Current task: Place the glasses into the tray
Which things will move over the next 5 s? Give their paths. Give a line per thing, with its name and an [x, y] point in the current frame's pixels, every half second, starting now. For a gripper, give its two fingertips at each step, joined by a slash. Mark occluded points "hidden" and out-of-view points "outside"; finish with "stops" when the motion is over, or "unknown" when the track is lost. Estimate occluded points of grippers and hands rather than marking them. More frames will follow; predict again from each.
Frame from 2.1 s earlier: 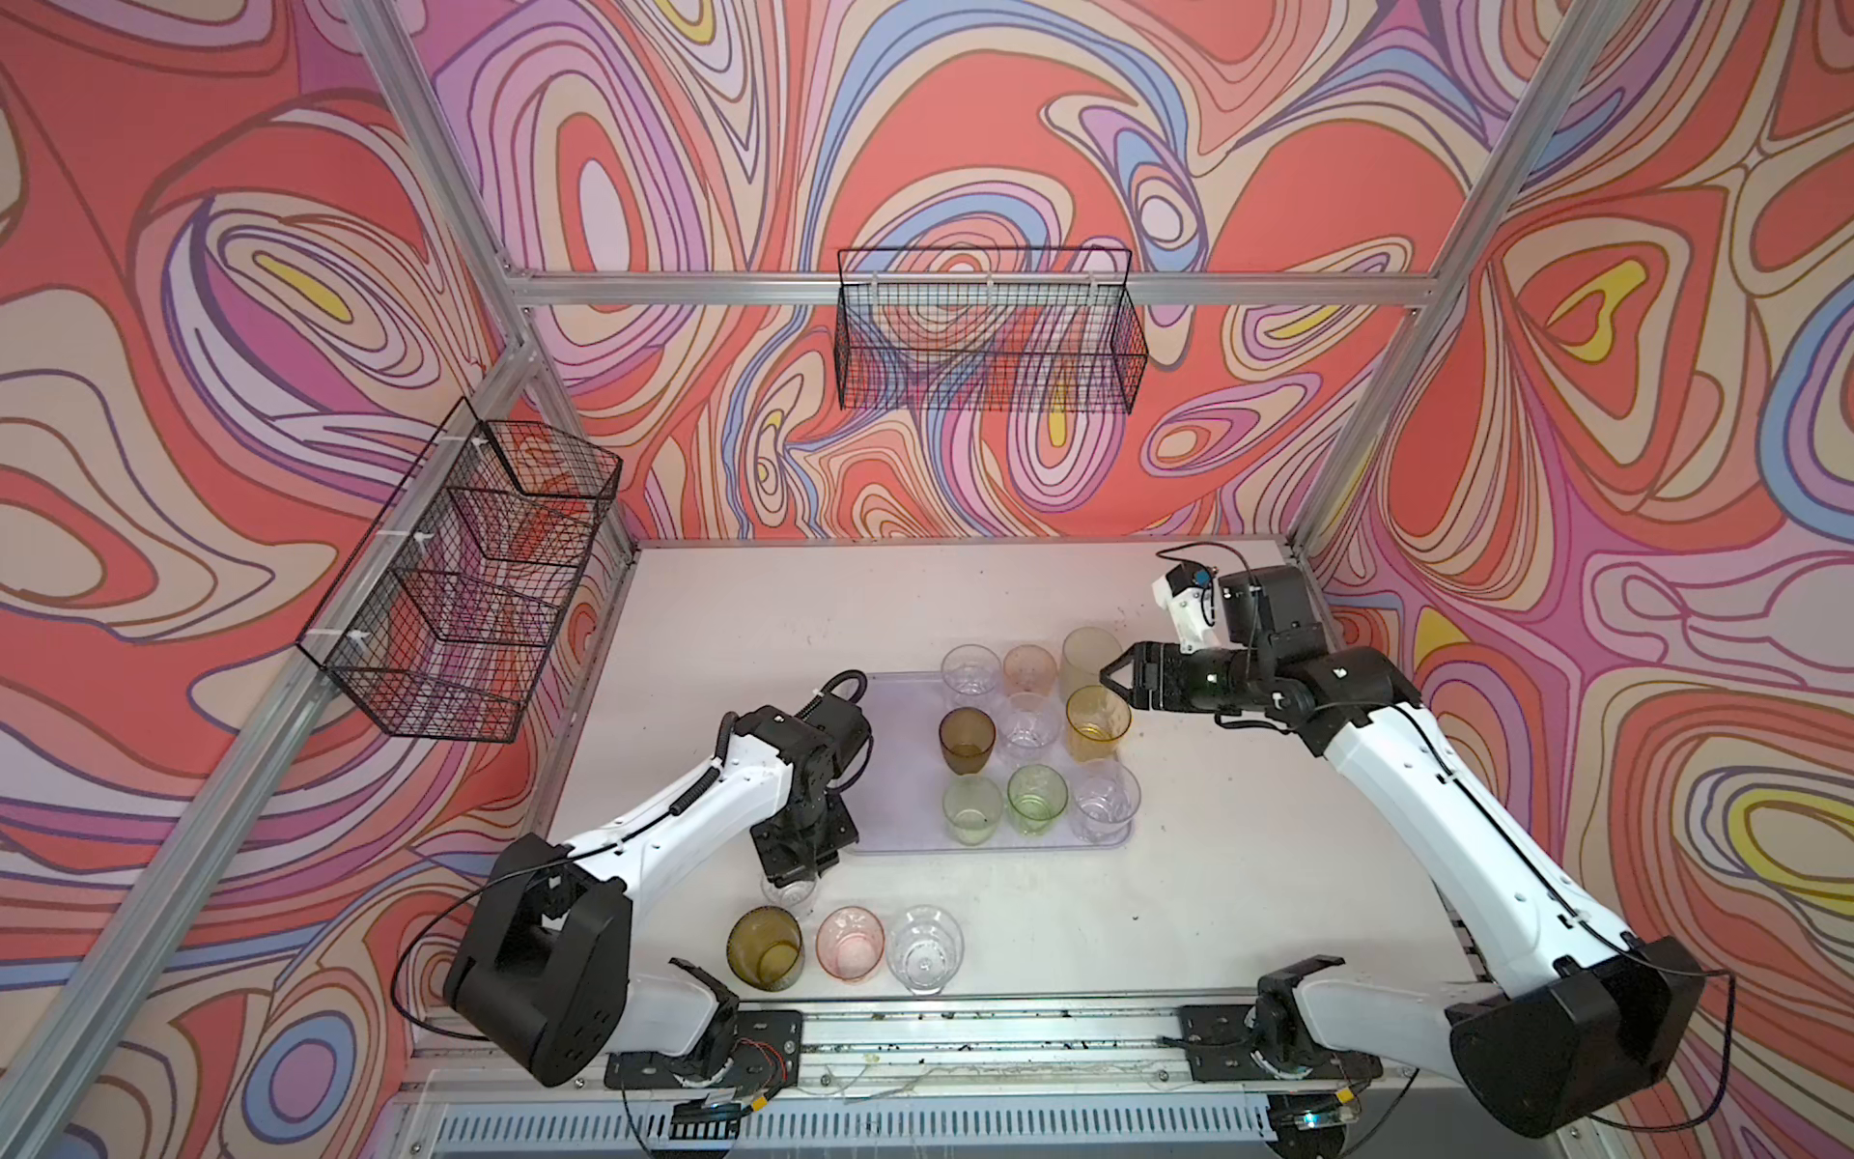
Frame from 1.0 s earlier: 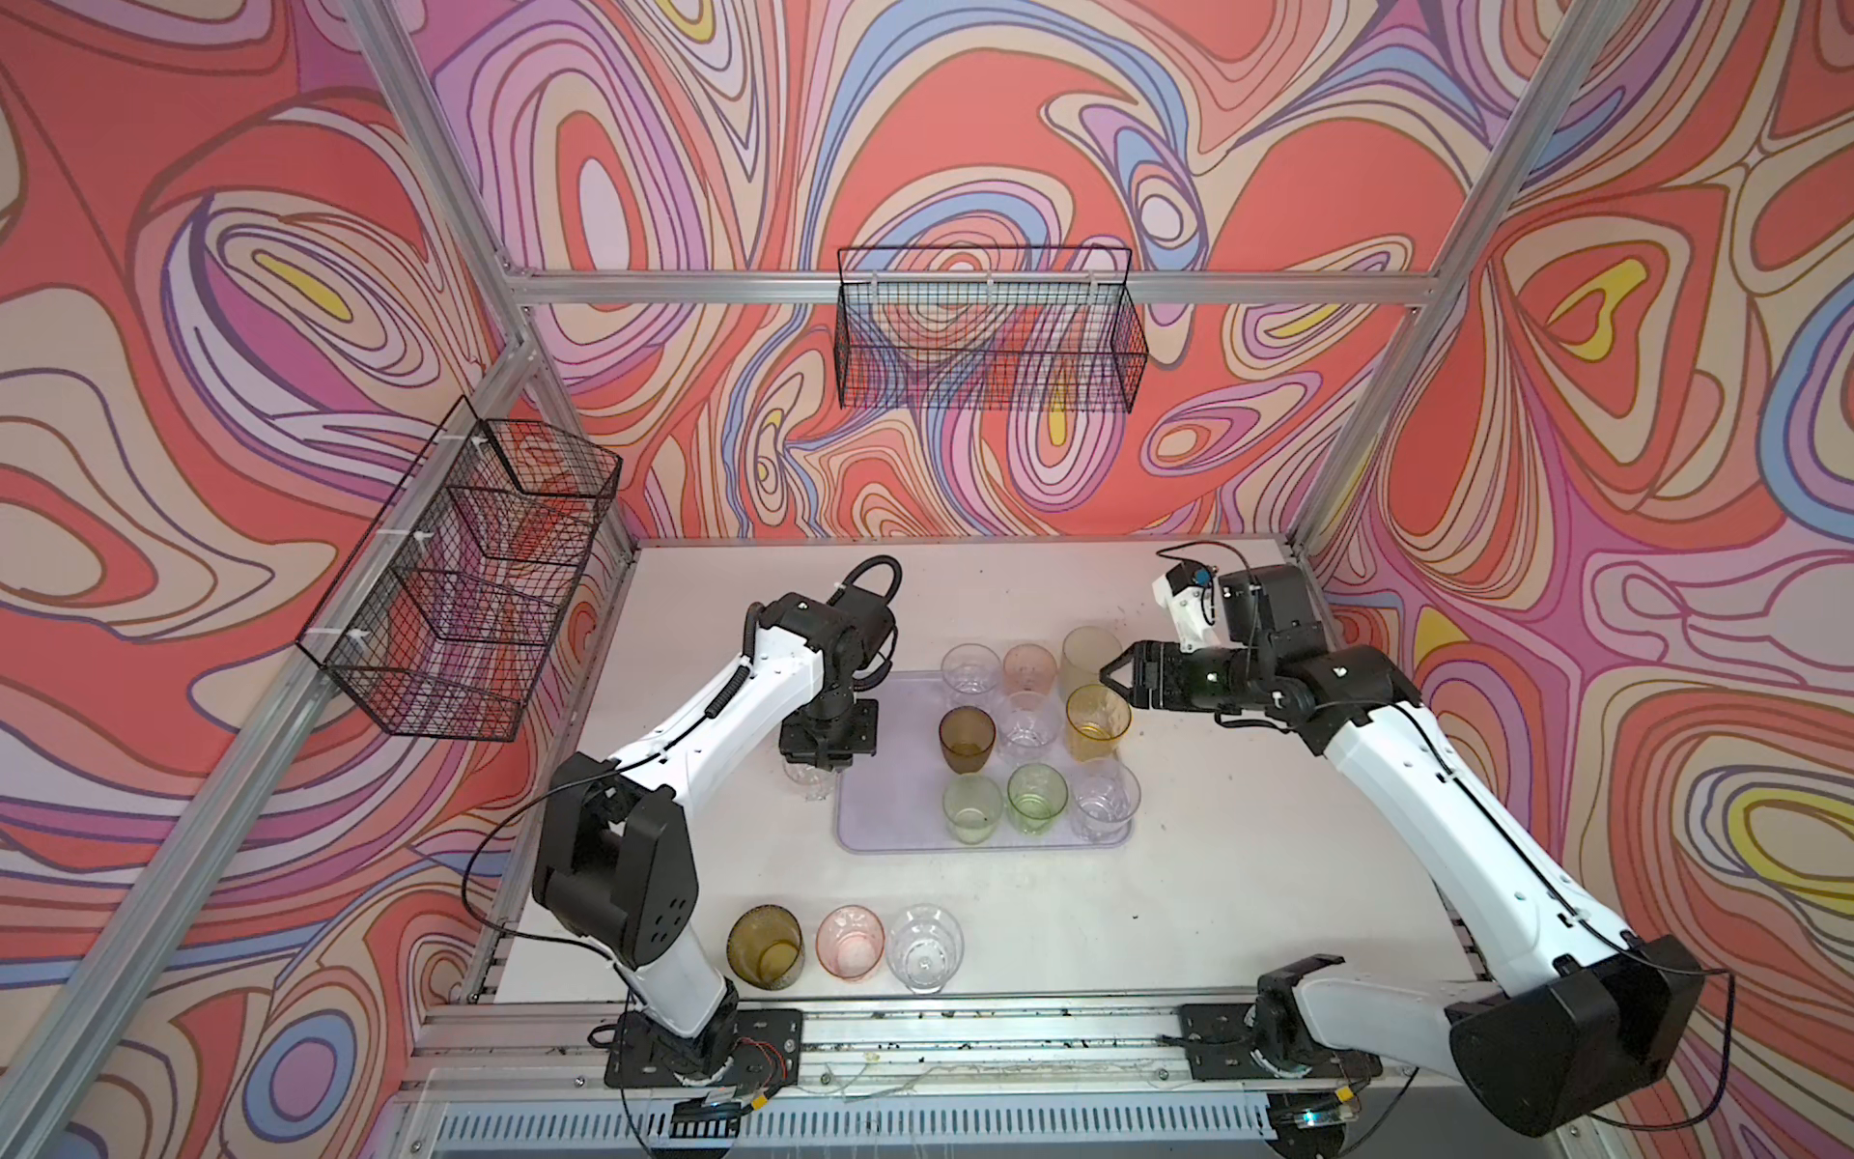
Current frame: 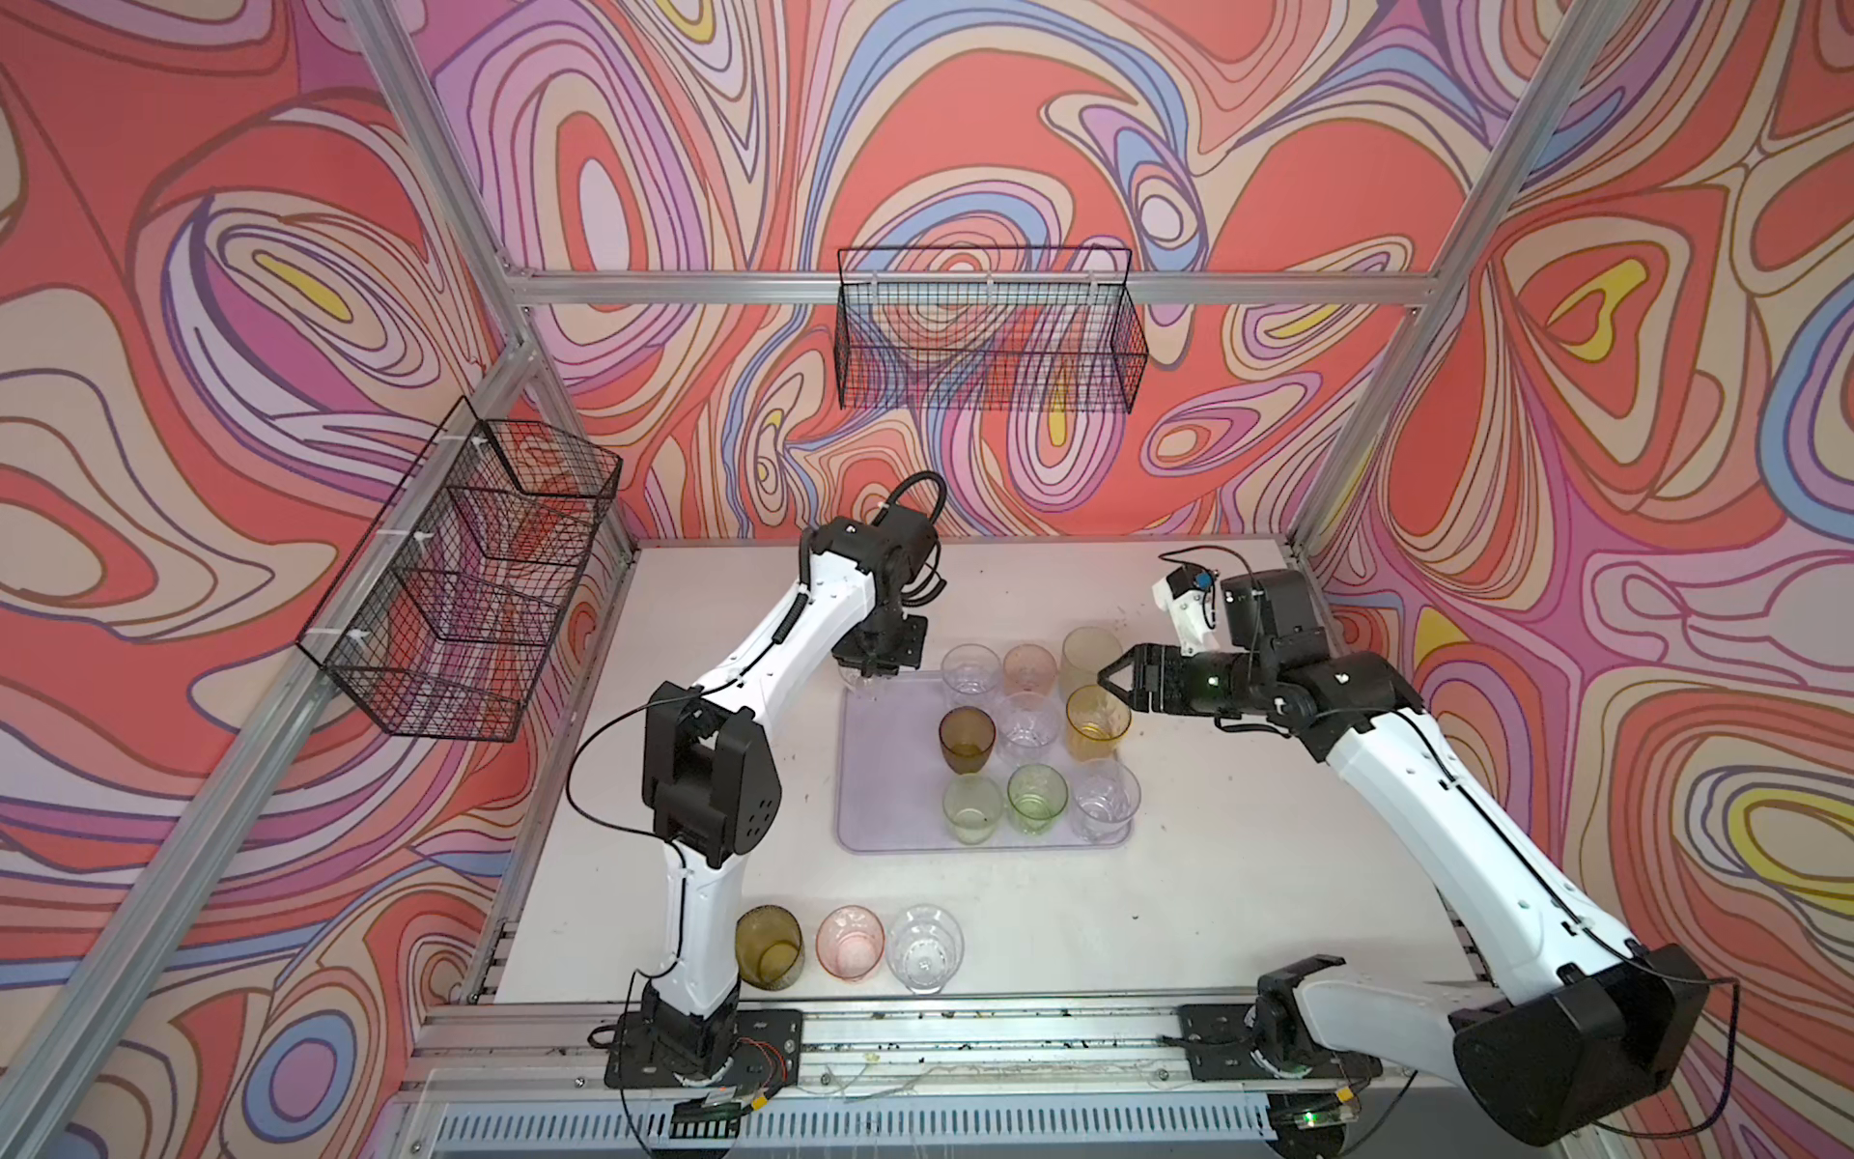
small clear glass: [866, 684] [881, 681] [888, 684] [896, 688] stops
robot's left gripper: [886, 674]/[890, 674] [903, 673]/[906, 673] [919, 683]/[922, 683] [925, 688]/[928, 688] [927, 688]/[930, 688] [927, 688]/[932, 689] [927, 688]/[937, 688] [928, 685]/[939, 686] [926, 663]/[938, 664] [911, 645]/[925, 646] [882, 650]/[898, 652]

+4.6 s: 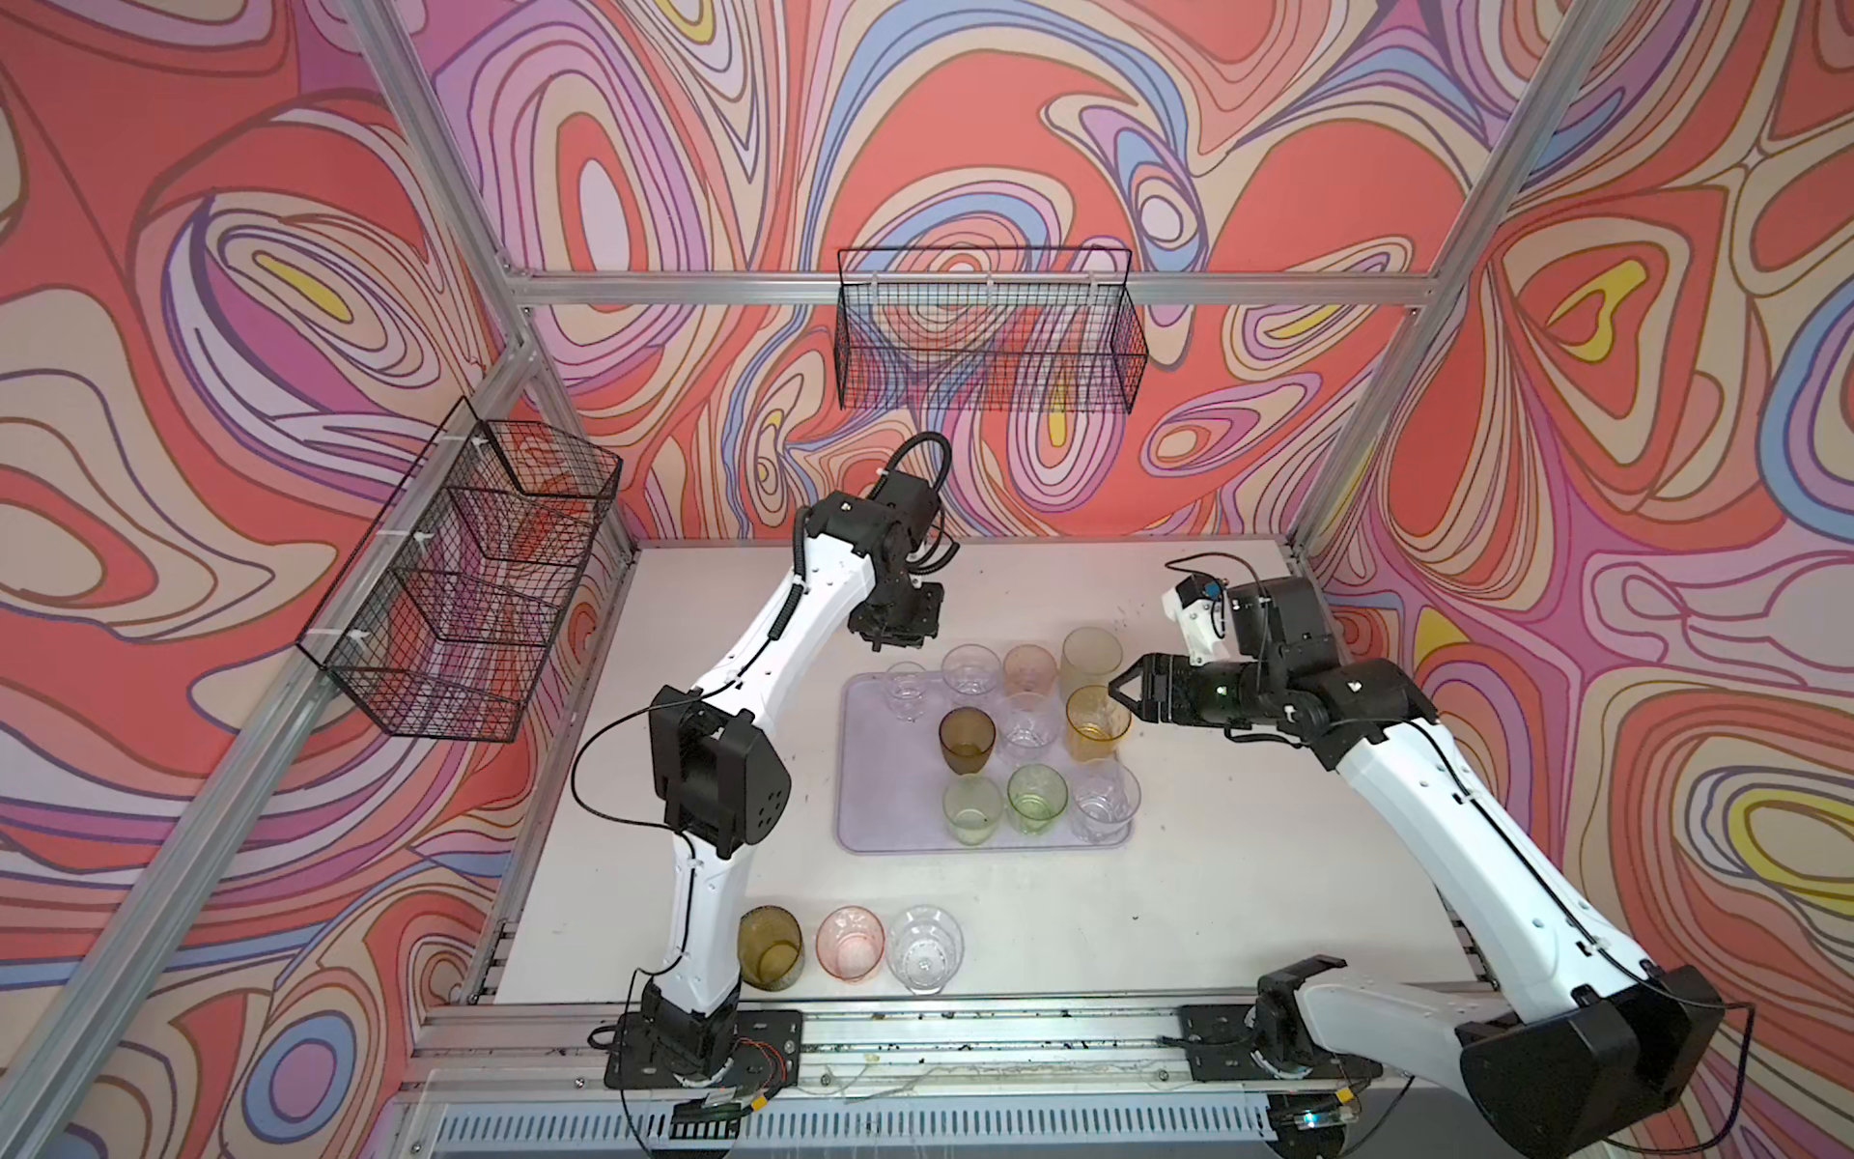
dark amber glass: [765, 947] [765, 947] [765, 947] [765, 947] [765, 947] [765, 947] [765, 947] [763, 949] [755, 942] [750, 905] [759, 851]
robot's left gripper: [908, 643]/[922, 643] [877, 656]/[893, 657] [844, 705]/[861, 707] [821, 749]/[839, 751] [796, 806]/[815, 801] [766, 885]/[792, 873] [773, 922]/[797, 907] [784, 926]/[800, 916] [785, 926]/[791, 923] [780, 901]/[784, 900] [789, 848]/[792, 847]

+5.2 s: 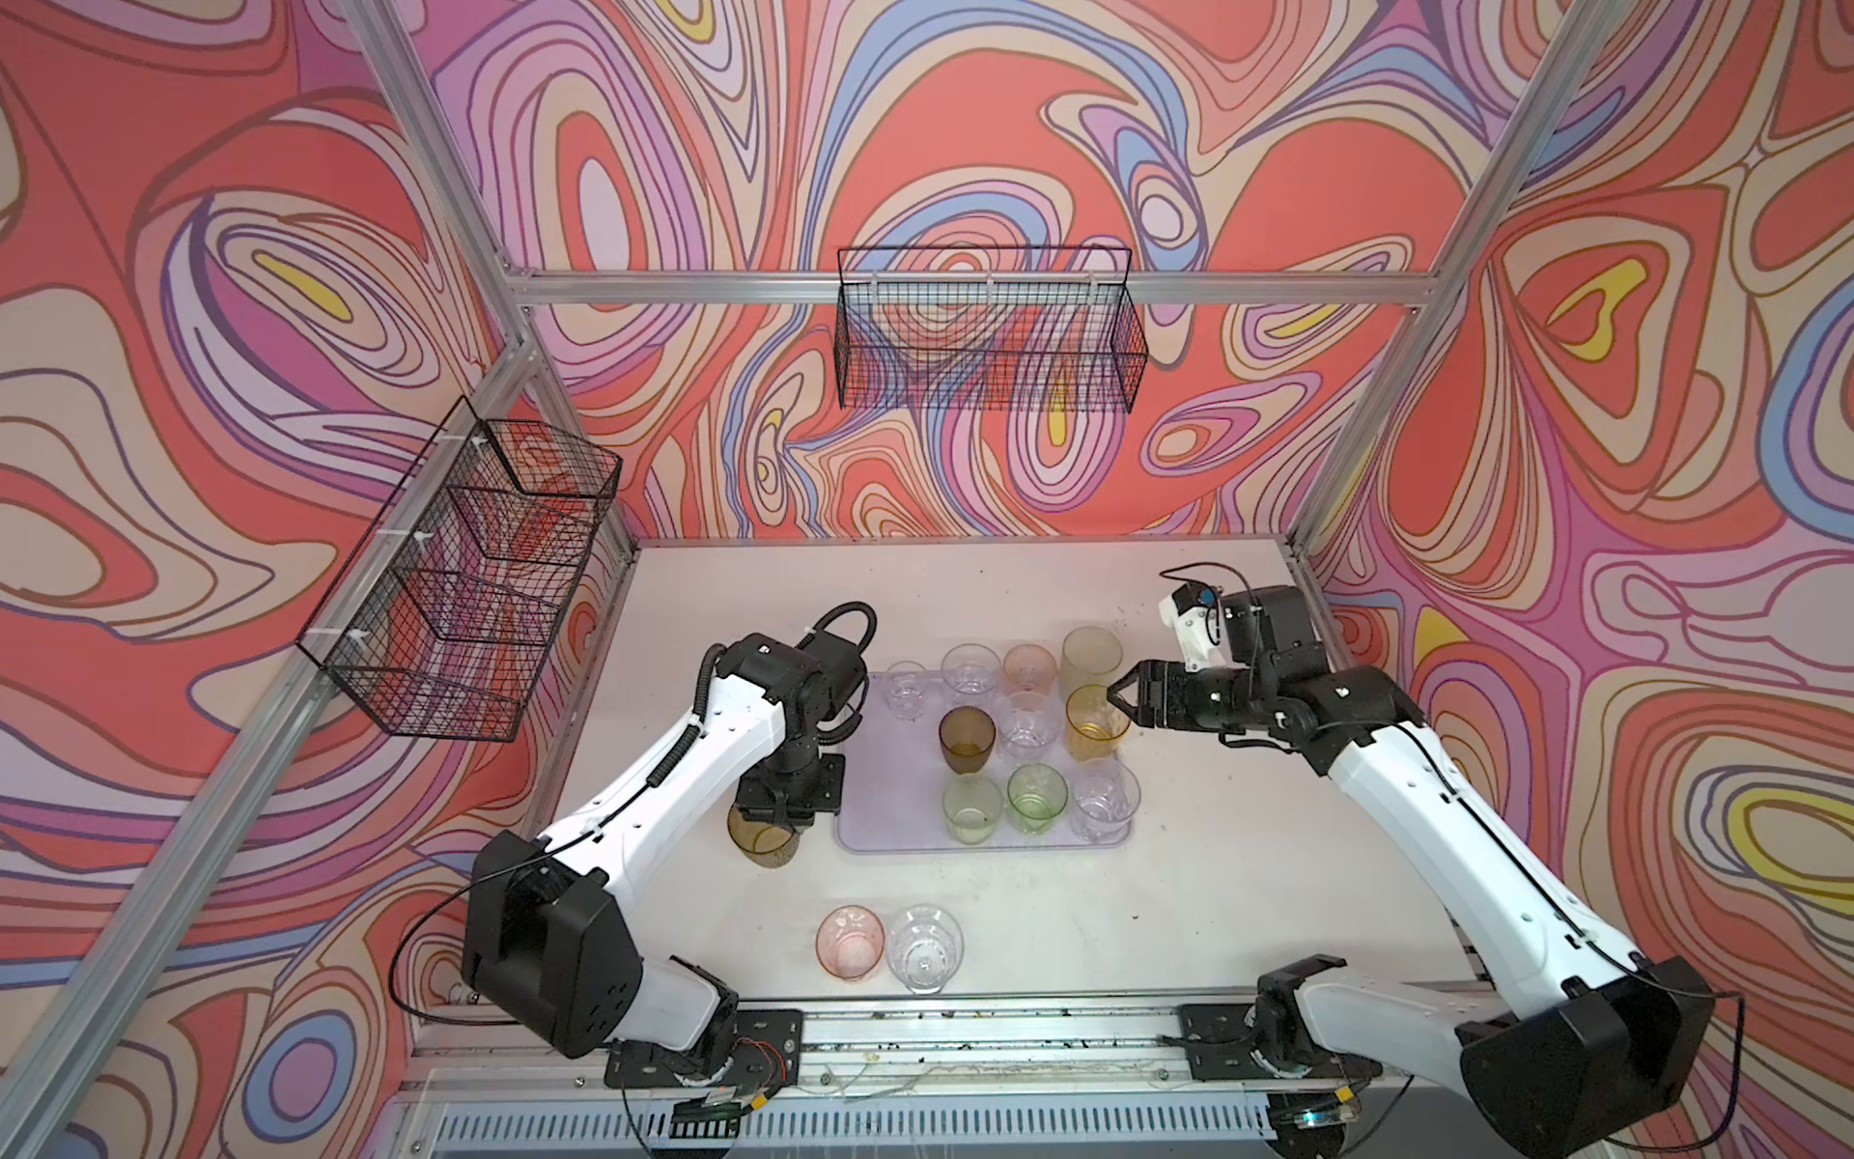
dark amber glass: [765, 829] [800, 777] [851, 749] [879, 734] [893, 731] [902, 732] stops
robot's left gripper: [797, 830]/[800, 831] [828, 783]/[832, 783] [878, 759]/[881, 760] [903, 745]/[906, 747] [918, 741]/[921, 742] [925, 743]/[928, 744] [931, 743]/[933, 744] [931, 742]/[936, 745] [931, 739]/[939, 743] [929, 728]/[942, 735] [927, 711]/[944, 720]

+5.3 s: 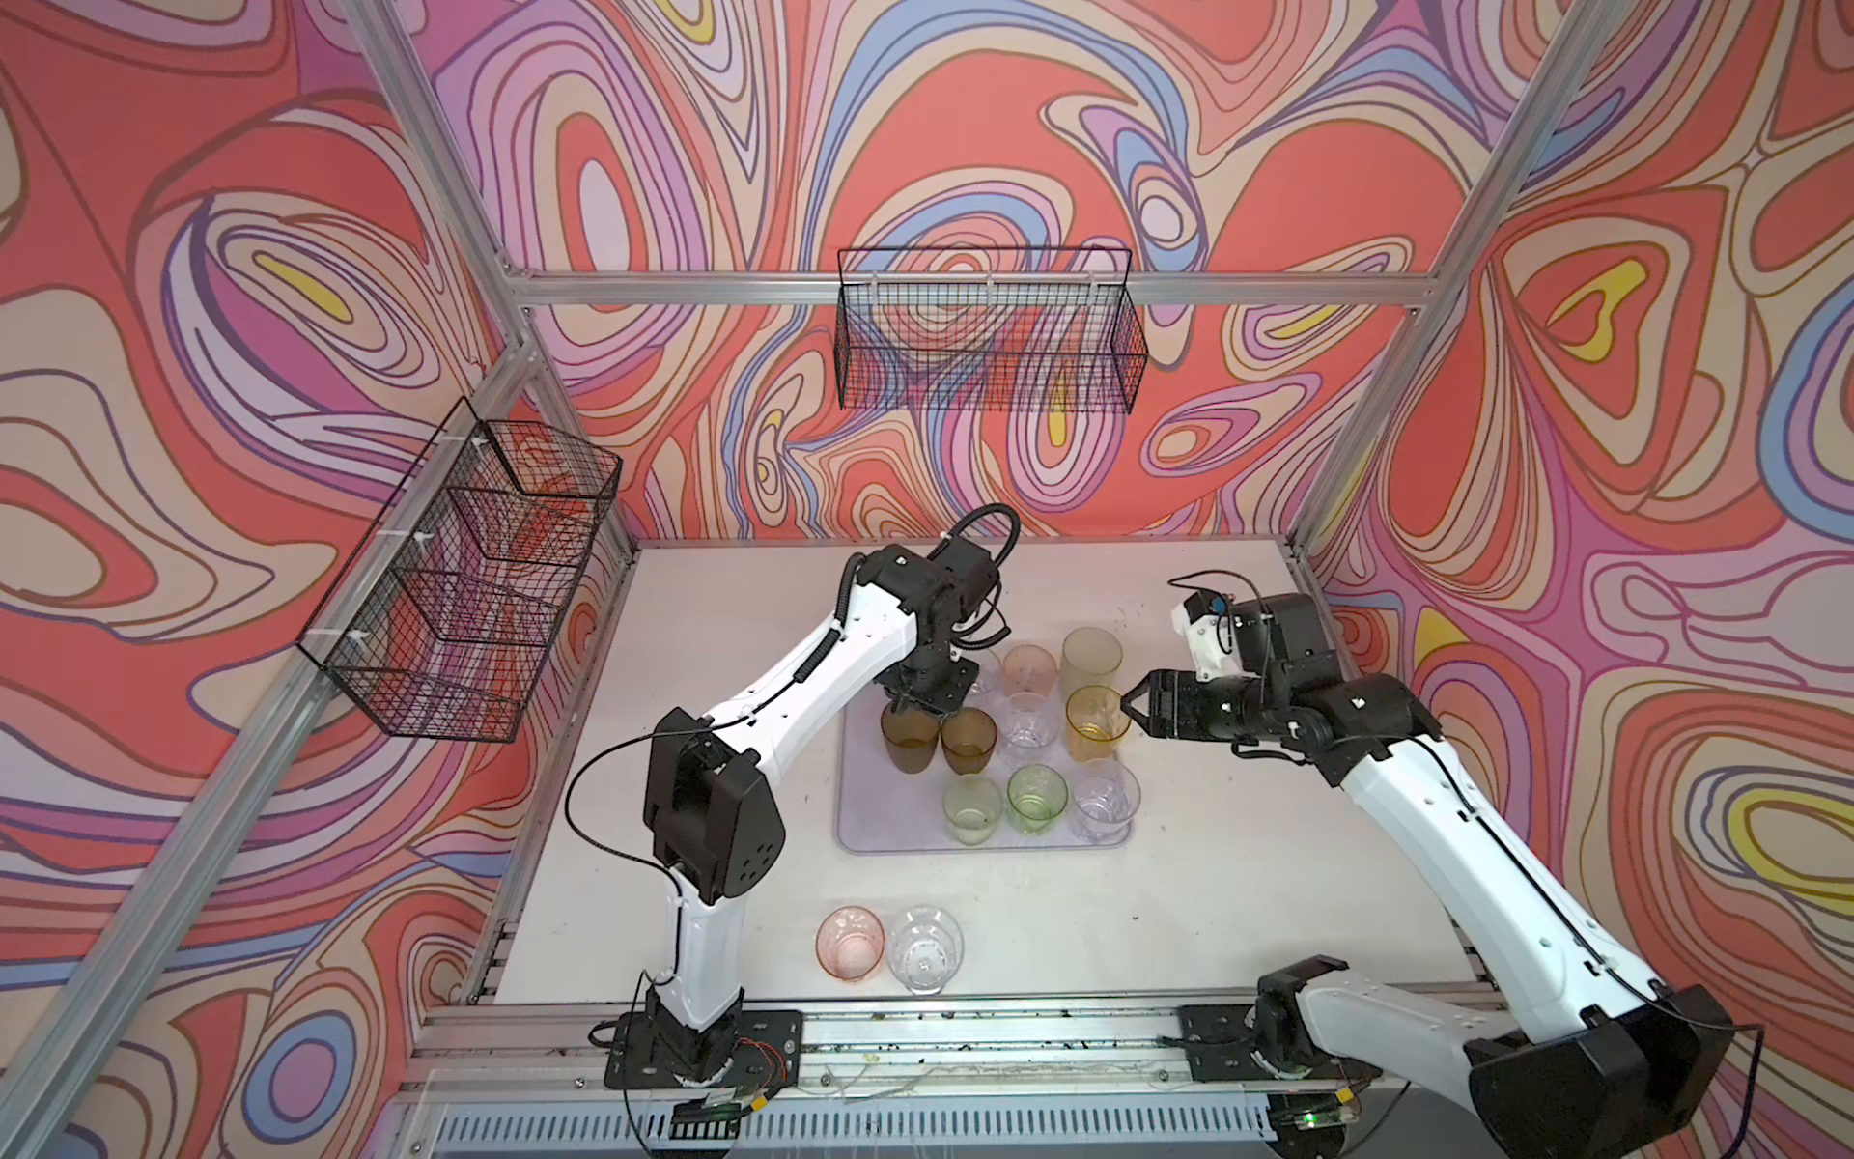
robot's left gripper: [924, 707]/[942, 715] [892, 711]/[911, 718] [852, 728]/[872, 732] [834, 765]/[856, 767] [818, 815]/[843, 814] [807, 868]/[836, 864] [799, 925]/[828, 920] [801, 945]/[824, 941] [808, 942]/[827, 938] stops

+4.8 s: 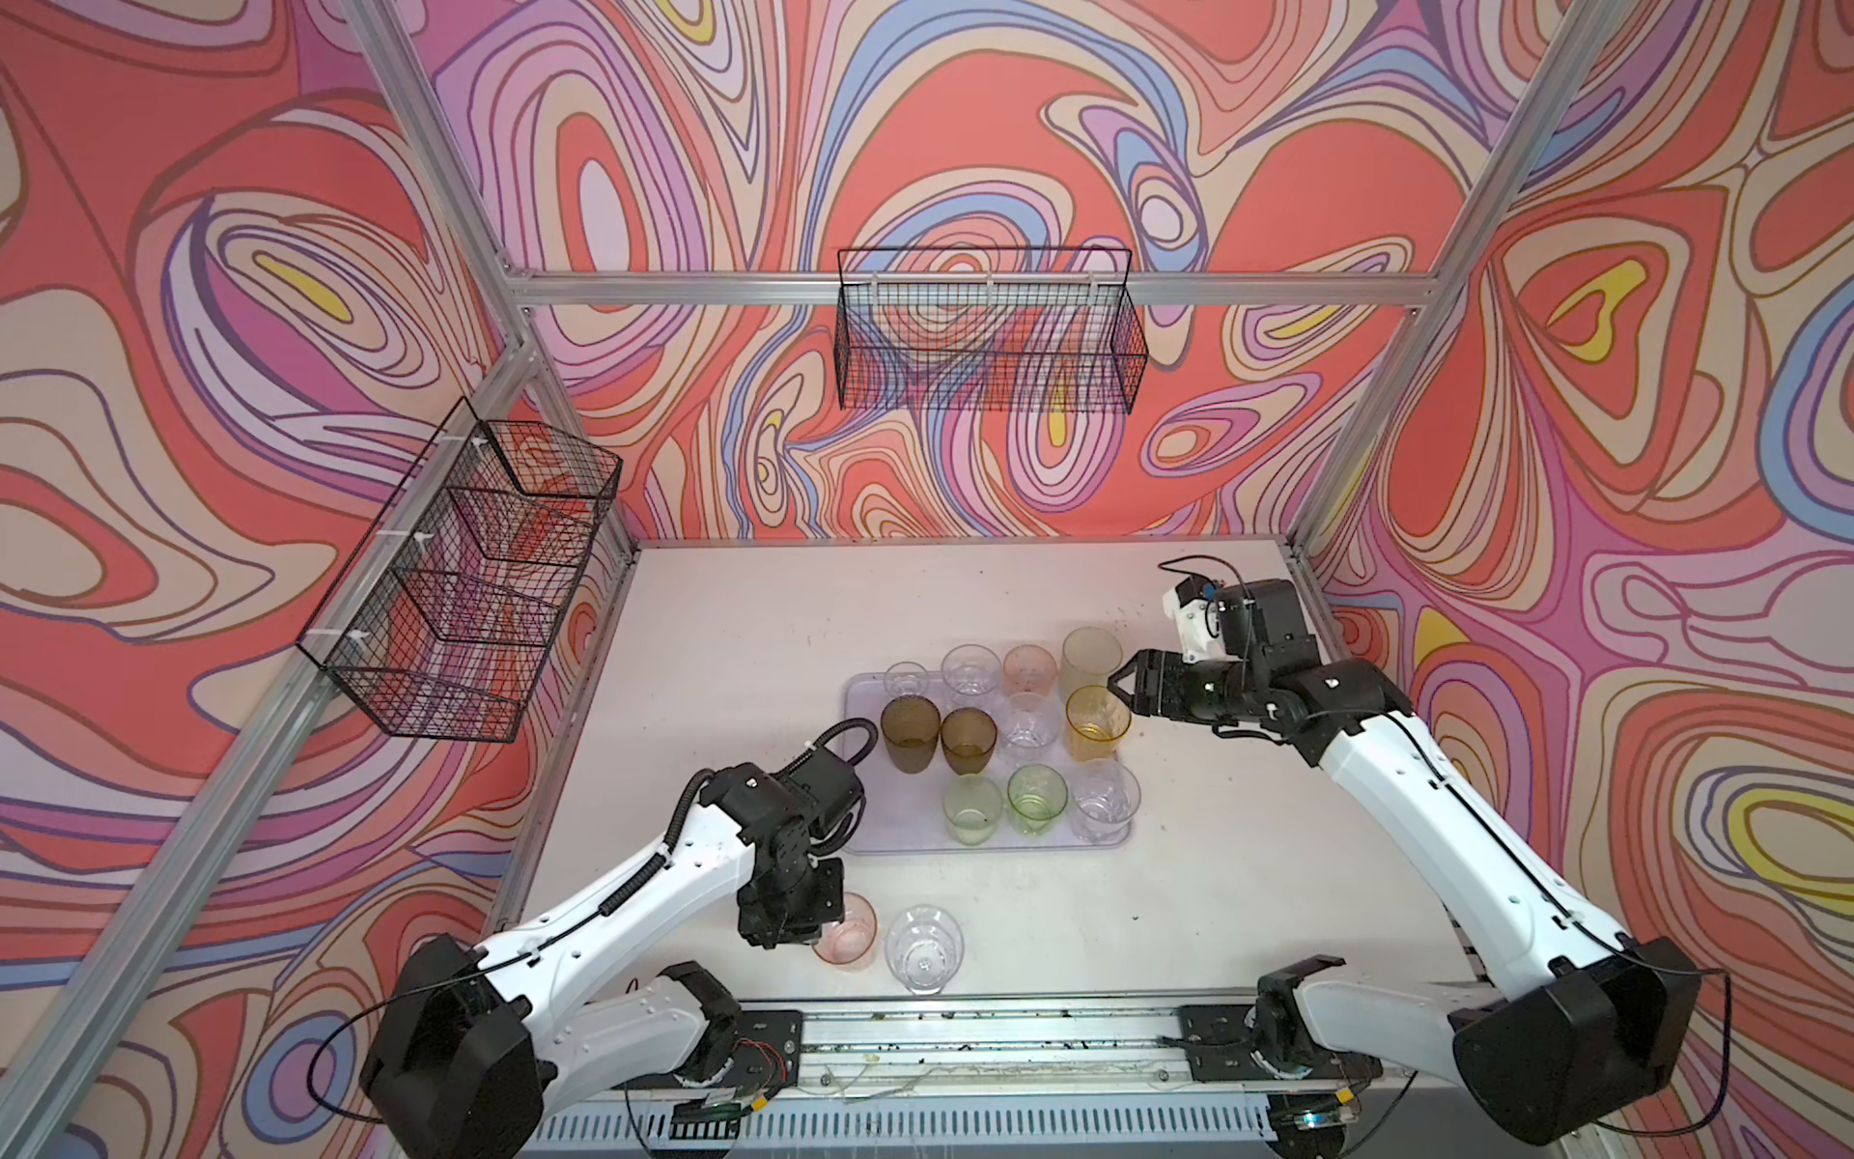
pink glass: [843, 927] [843, 910] [843, 874] [844, 836] [859, 819] [882, 799] [900, 795] [904, 801] stops
robot's left gripper: [811, 940]/[815, 939] [811, 922]/[814, 921] [814, 885]/[817, 885] [811, 842]/[814, 842] [826, 821]/[829, 821] [850, 799]/[853, 800] [872, 791]/[875, 791] [877, 801]/[879, 801] stops

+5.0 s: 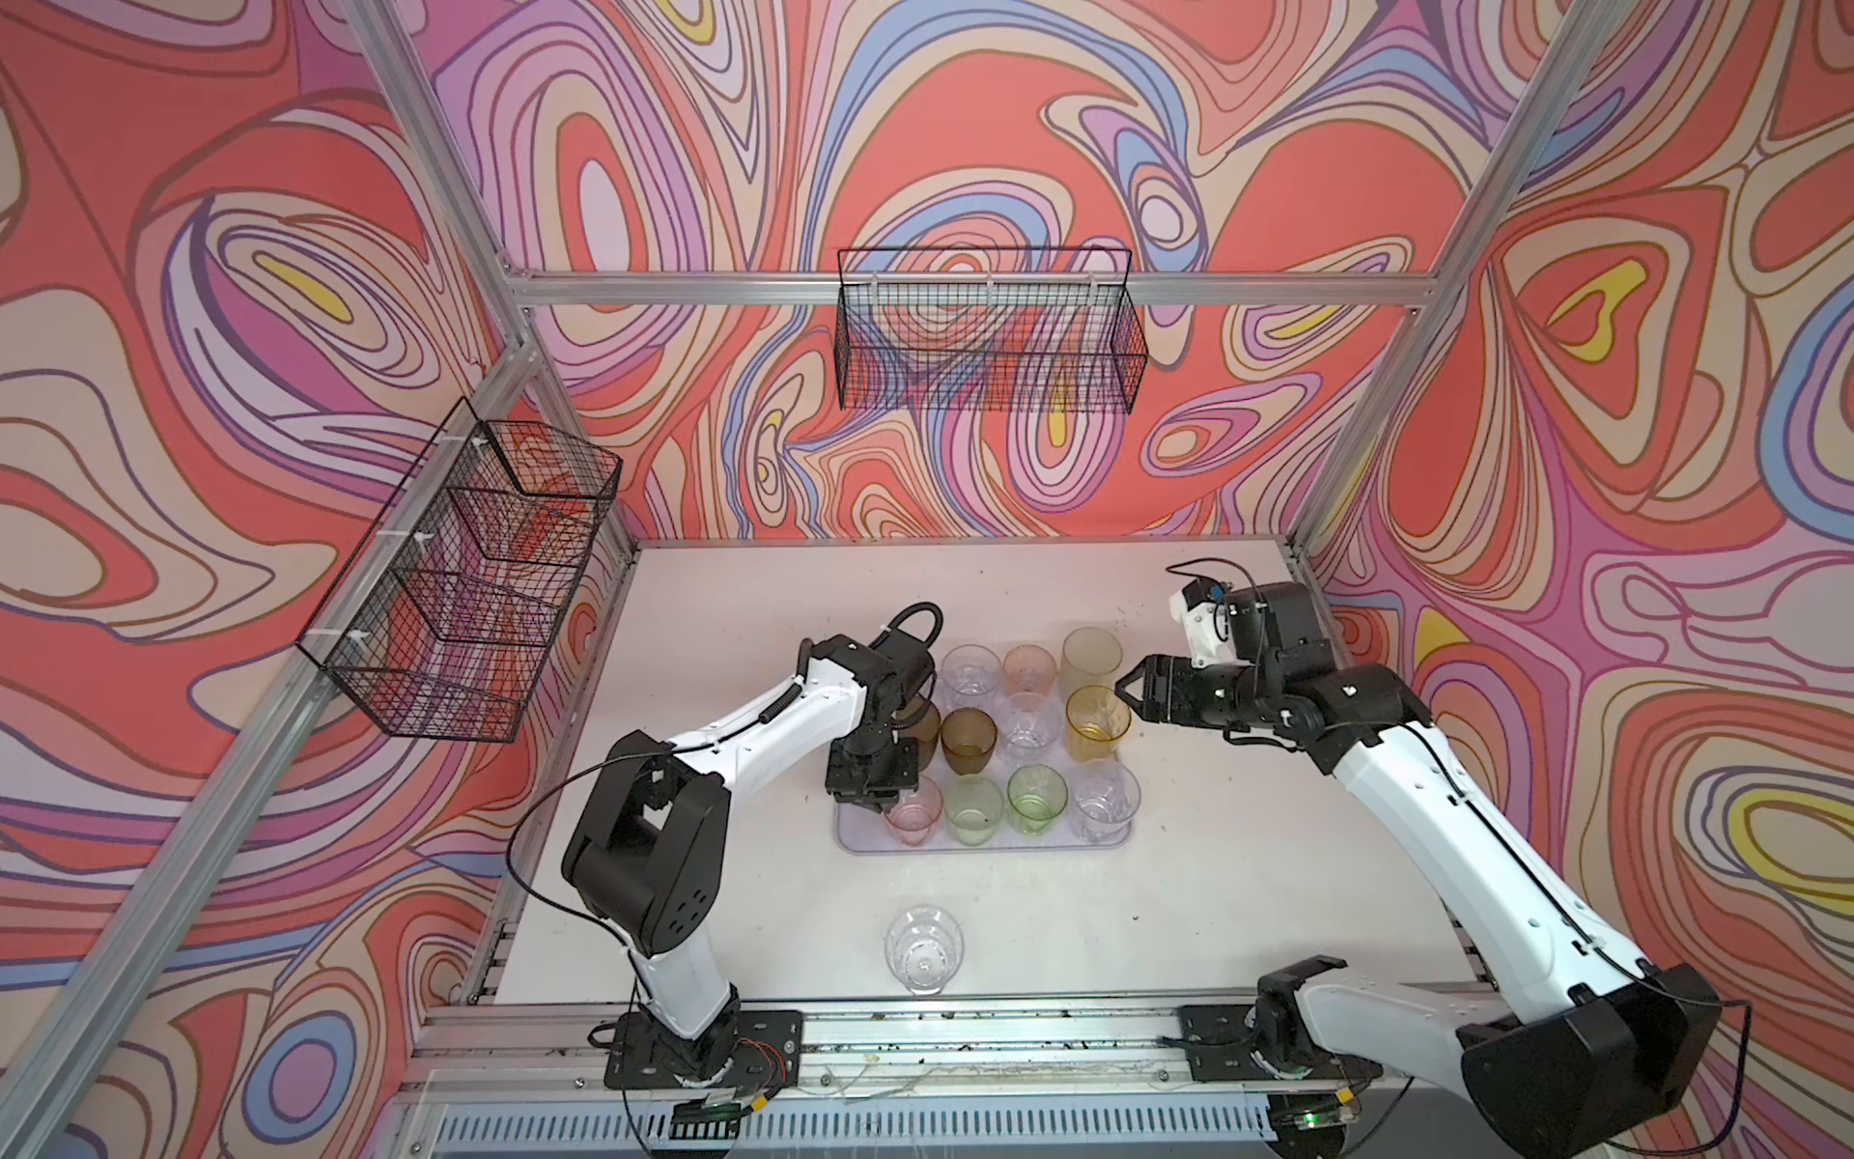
robot's left gripper: [882, 810]/[890, 809] [876, 796]/[896, 796] [874, 758]/[900, 760] [855, 752]/[883, 757] [837, 793]/[865, 801] [840, 844]/[868, 855] [864, 881]/[892, 896] [880, 906]/[907, 920] [884, 917]/[904, 926] stops

